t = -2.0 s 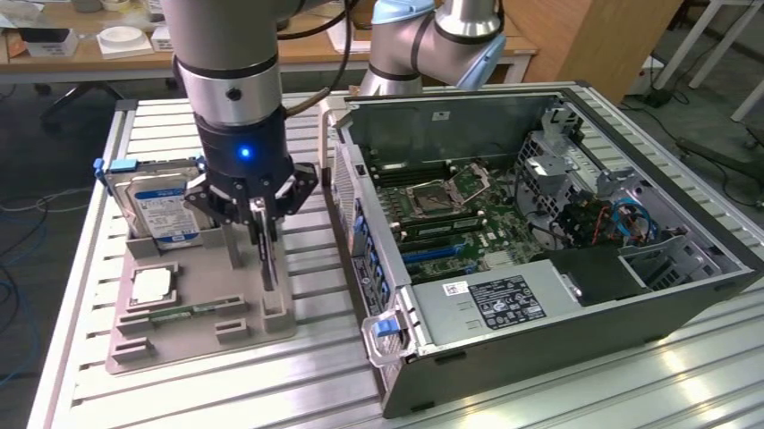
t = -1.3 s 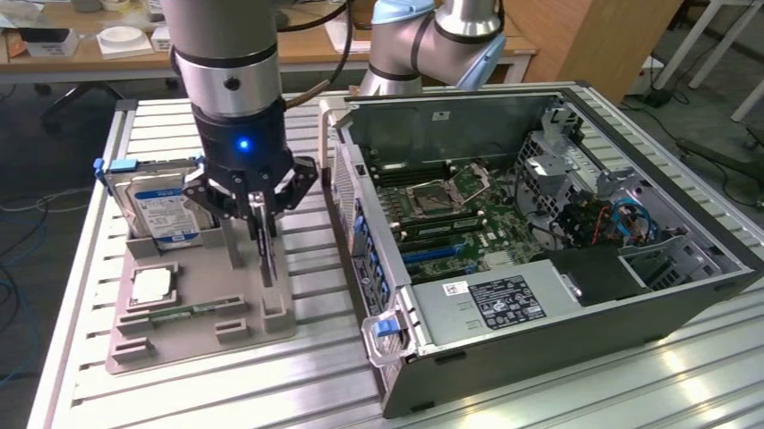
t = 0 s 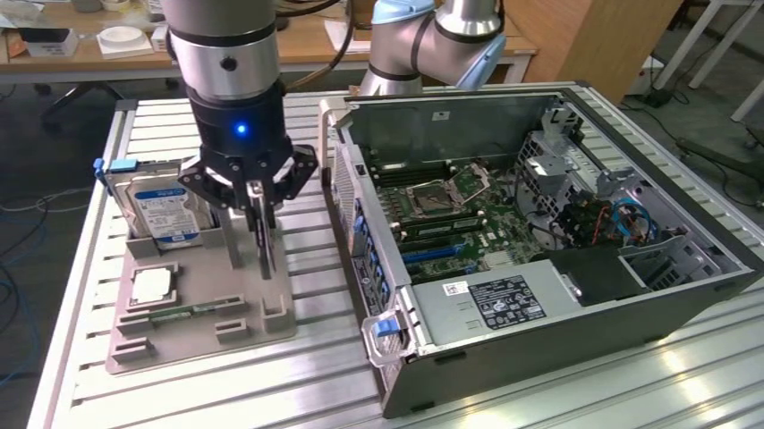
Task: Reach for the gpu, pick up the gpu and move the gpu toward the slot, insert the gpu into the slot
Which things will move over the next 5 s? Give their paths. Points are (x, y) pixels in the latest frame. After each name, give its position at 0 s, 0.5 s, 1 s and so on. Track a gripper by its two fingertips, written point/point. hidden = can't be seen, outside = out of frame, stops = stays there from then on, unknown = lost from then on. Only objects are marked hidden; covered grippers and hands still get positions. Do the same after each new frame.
graphics card: (260, 225) (259, 221) (259, 217) (259, 212) (257, 206) (257, 200) (256, 195) (255, 187) (255, 182) stops
gripper: (270, 227)/(256, 229) (269, 224)/(255, 226) (269, 220)/(254, 222) (268, 215)/(253, 217) (268, 212)/(253, 214) (267, 206)/(251, 209) (266, 201)/(251, 204) (265, 195)/(249, 197) (264, 190)/(248, 192) stops

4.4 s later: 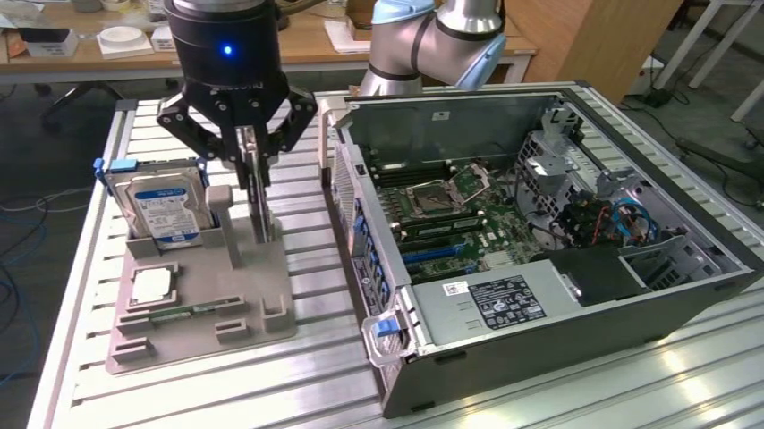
graphics card: (254, 179) (254, 177) (253, 175) (253, 172) (252, 167) (251, 163) (251, 158) (251, 154) (250, 150) (249, 146) (248, 141)
gripper: (264, 186)/(248, 189) (264, 185)/(247, 187) (263, 184)/(247, 186) (263, 181)/(247, 183) (262, 177)/(246, 179) (262, 174)/(245, 176) (262, 173)/(245, 175) (261, 170)/(244, 172) (261, 166)/(243, 168) (260, 162)/(243, 163) (259, 158)/(242, 160)

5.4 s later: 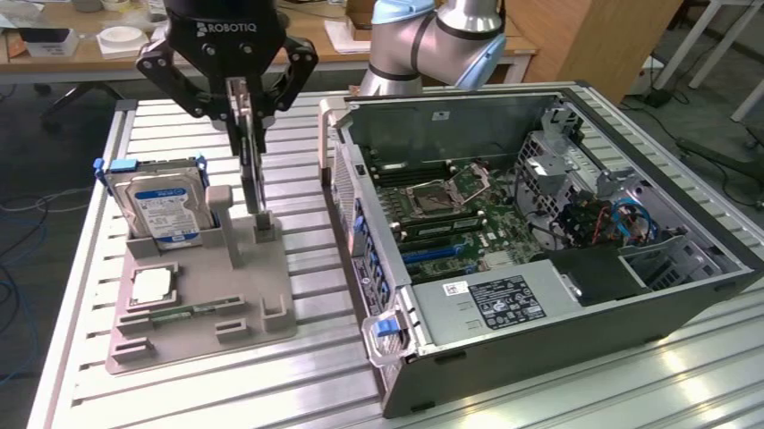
graphics card: (247, 137) (246, 134) (246, 131) (246, 130) (247, 130) (248, 130) (254, 129) (259, 129) (265, 129) (269, 128) (273, 127)
gripper: (259, 155)/(241, 157) (258, 151)/(240, 153) (258, 149)/(240, 151) (258, 147)/(240, 149) (258, 147)/(240, 149) (261, 147)/(243, 148) (266, 146)/(248, 148) (270, 146)/(252, 147) (274, 145)/(257, 147) (279, 145)/(261, 147) (283, 145)/(265, 146)

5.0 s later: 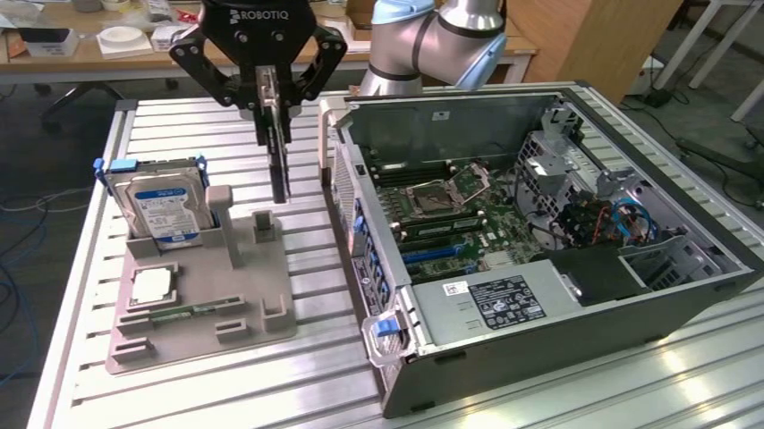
graphics card: (273, 127) (278, 127) (283, 127) (287, 127) (292, 126) (297, 126) (301, 126) (306, 125) (310, 125) (314, 125) (318, 125)
gripper: (283, 145)/(265, 146) (287, 144)/(270, 146) (292, 144)/(274, 145) (296, 143)/(279, 145) (300, 143)/(283, 144) (305, 142)/(288, 144) (309, 142)/(292, 144) (313, 142)/(296, 143) (317, 141)/(301, 143) (321, 141)/(304, 142) (324, 140)/(308, 142)

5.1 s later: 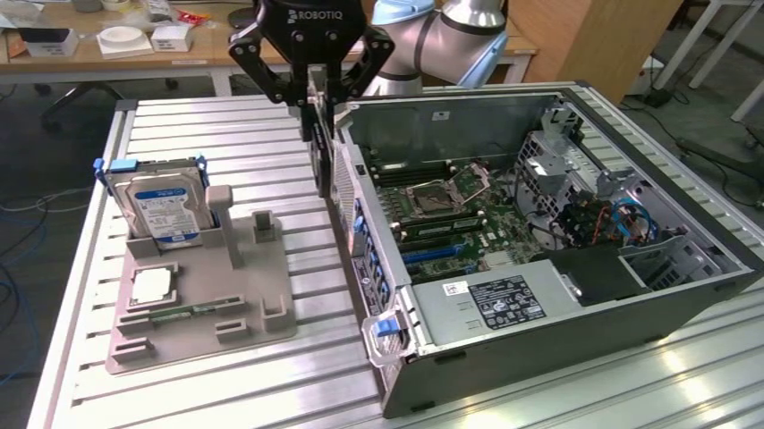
graphics card: (319, 125) (321, 125) (323, 124) (325, 124) (328, 124) (331, 124) (335, 124) (339, 123) (343, 123) (347, 123) (351, 122)
gripper: (325, 140)/(308, 142) (328, 140)/(311, 142) (330, 140)/(313, 142) (331, 140)/(315, 141) (333, 140)/(317, 141) (336, 139)/(319, 141) (340, 139)/(324, 141) (344, 139)/(328, 140) (348, 138)/(332, 140) (352, 138)/(336, 139) (355, 138)/(340, 139)

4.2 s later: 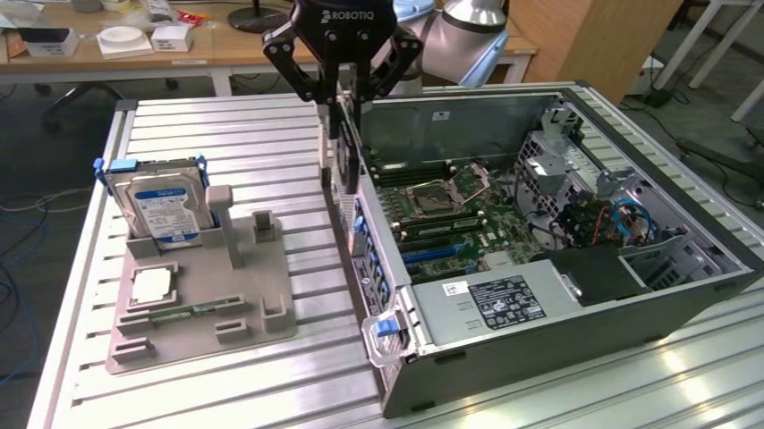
graphics card: (345, 123) (349, 122) (352, 122) (356, 122) (359, 122) (363, 122) (366, 122) (370, 122) (374, 122) (377, 122) (381, 121)
gripper: (350, 138)/(334, 140) (354, 138)/(338, 139) (357, 137)/(341, 139) (360, 137)/(345, 138) (364, 137)/(348, 138) (367, 137)/(351, 138) (370, 136)/(355, 137) (374, 136)/(358, 137) (377, 136)/(362, 137) (380, 135)/(365, 136) (384, 135)/(368, 136)

